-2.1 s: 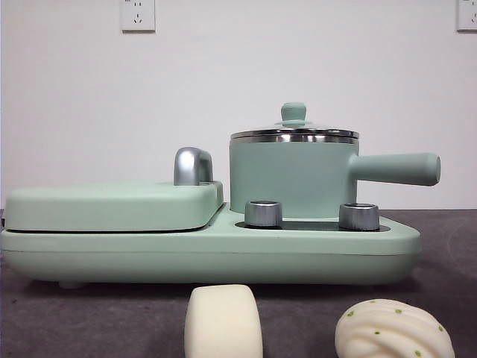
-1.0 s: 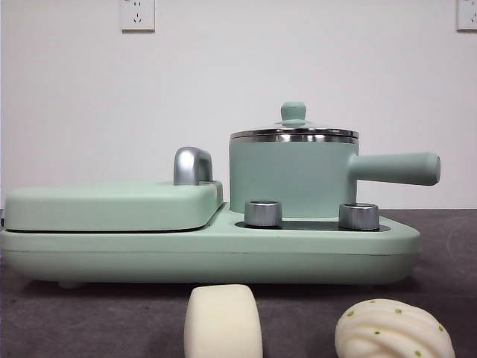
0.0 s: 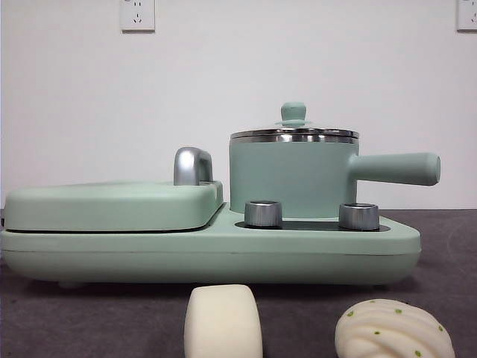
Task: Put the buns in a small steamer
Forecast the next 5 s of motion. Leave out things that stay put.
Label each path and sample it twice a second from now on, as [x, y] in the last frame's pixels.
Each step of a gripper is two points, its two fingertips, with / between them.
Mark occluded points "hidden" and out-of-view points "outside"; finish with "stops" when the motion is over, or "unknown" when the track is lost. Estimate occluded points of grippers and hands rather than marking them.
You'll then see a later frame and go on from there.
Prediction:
glass lid with green knob: [294, 127] [294, 127] [294, 127] [294, 127] [294, 127] [294, 127] [294, 127] [294, 127] [294, 127] [288, 80] [244, 63]
left gripper: outside outside outside outside [173, 29]/[209, 0] [209, 55]/[247, 22] [255, 94]/[294, 66] [281, 122]/[315, 110] [287, 122]/[310, 117] [275, 68]/[304, 63] [230, 49]/[259, 45]

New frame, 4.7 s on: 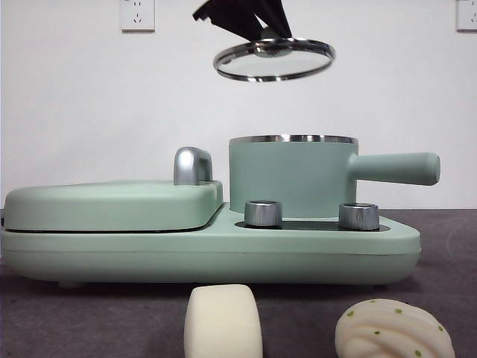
glass lid with green knob: [274, 57] [218, 68] [181, 75] [157, 77] [150, 78] stops
plain white bun: [224, 327] [224, 327] [224, 327] [224, 327] [207, 324] [230, 144] [270, 87] hidden hidden hidden hidden
left gripper: [259, 43]/[290, 39] [206, 54]/[232, 51] [171, 64]/[195, 61] [150, 65]/[172, 65] [139, 66]/[165, 66] stops
right gripper: outside [225, 48]/[327, 148] [101, 202]/[256, 253] [141, 317]/[259, 324] [175, 318]/[236, 315] [203, 133]/[253, 133] [255, 80]/[285, 84] [264, 137]/[287, 139] [265, 151]/[295, 155] [254, 147]/[302, 156] [251, 89]/[302, 103]

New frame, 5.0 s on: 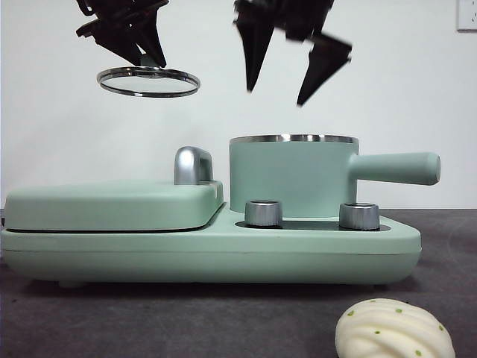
swirled bun with green specks: [394, 336] [394, 336] [394, 336] [394, 336] [394, 336] [393, 336] [372, 273] [331, 131] [312, 89] hidden hidden
right gripper: [250, 91]/[300, 105] [294, 36]/[351, 58] [352, 55]/[415, 77] [392, 203]/[464, 207] [366, 329]/[443, 306] [368, 343]/[425, 316] [347, 274]/[395, 254] [311, 125]/[353, 117] [298, 86]/[330, 82] [303, 131]/[329, 128] [304, 159]/[334, 157]

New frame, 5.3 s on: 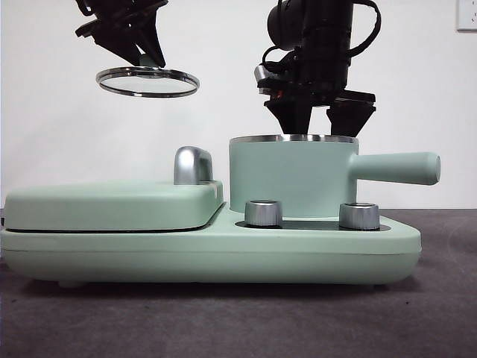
glass lid with green knob: [148, 78] [148, 78] [148, 78] [164, 77] [207, 72] [253, 80] [294, 96] [294, 123] stops
left gripper: [138, 66]/[163, 66] [138, 66]/[163, 66] [139, 66]/[164, 66] [153, 64]/[179, 64] [195, 57]/[222, 57] [239, 63]/[268, 62] [280, 80]/[311, 78] [280, 108]/[312, 108] [281, 114]/[313, 114] [268, 102]/[306, 95] [222, 26]/[265, 0]
right gripper: [299, 160]/[338, 160] [286, 146]/[340, 150] [298, 74]/[355, 82] outside outside outside outside outside outside outside outside

